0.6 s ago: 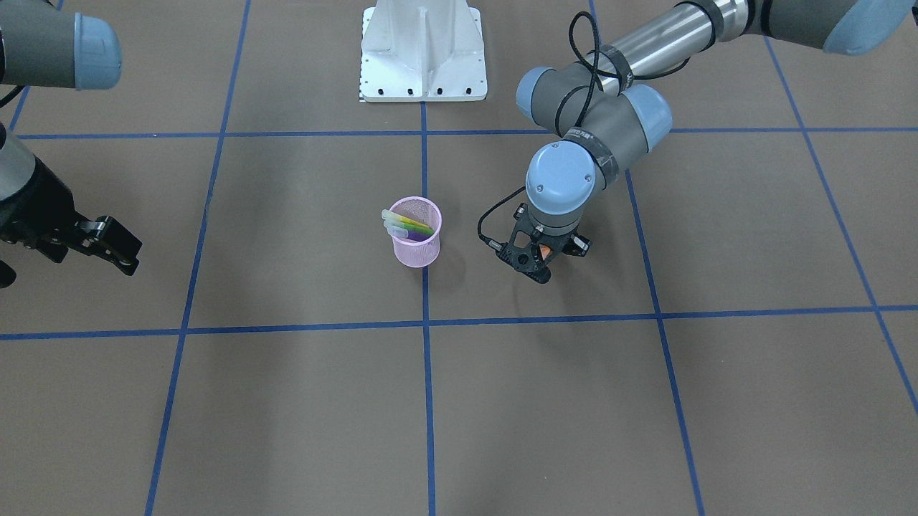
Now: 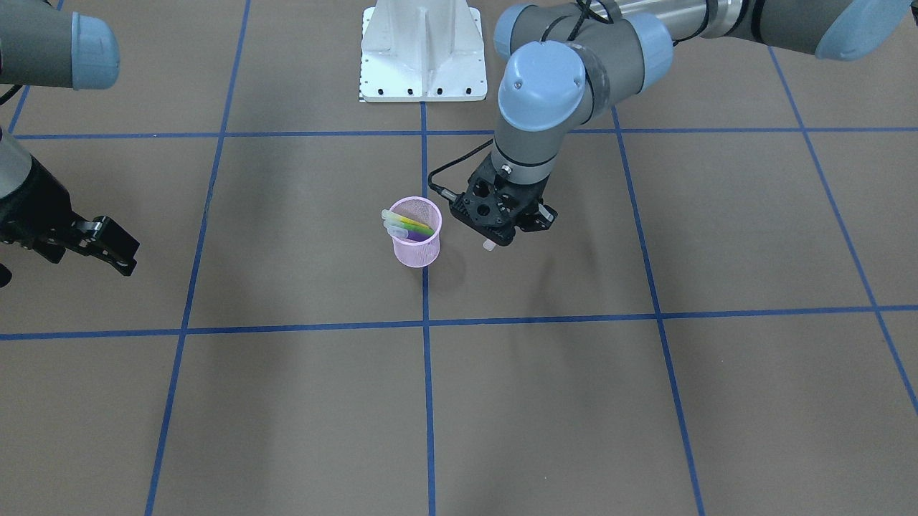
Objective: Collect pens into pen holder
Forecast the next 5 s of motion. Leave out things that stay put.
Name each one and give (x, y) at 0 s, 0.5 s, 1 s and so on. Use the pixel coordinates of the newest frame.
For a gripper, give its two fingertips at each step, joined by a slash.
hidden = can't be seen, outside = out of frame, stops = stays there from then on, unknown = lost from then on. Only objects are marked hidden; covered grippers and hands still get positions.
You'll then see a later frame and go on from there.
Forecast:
orange pen: (503, 226) (458, 217) (413, 207) (401, 205) (405, 215) (412, 230) (417, 241) stops
robot's left gripper: (508, 230)/(499, 224) (439, 218)/(429, 214) (412, 214)/(401, 212) (402, 215)/(392, 213) (406, 217)/(395, 215) (417, 220)/(394, 215) (432, 220)/(391, 212) (525, 252)/(482, 244) (750, 275)/(705, 265) outside/(881, 247) outside
robot's right gripper: (130, 270)/(64, 258) (130, 270)/(64, 259) (131, 270)/(65, 259) (131, 270)/(65, 259) (131, 270)/(64, 259) (131, 270)/(64, 259) (129, 271)/(62, 259) (106, 277)/(38, 265) outside outside outside

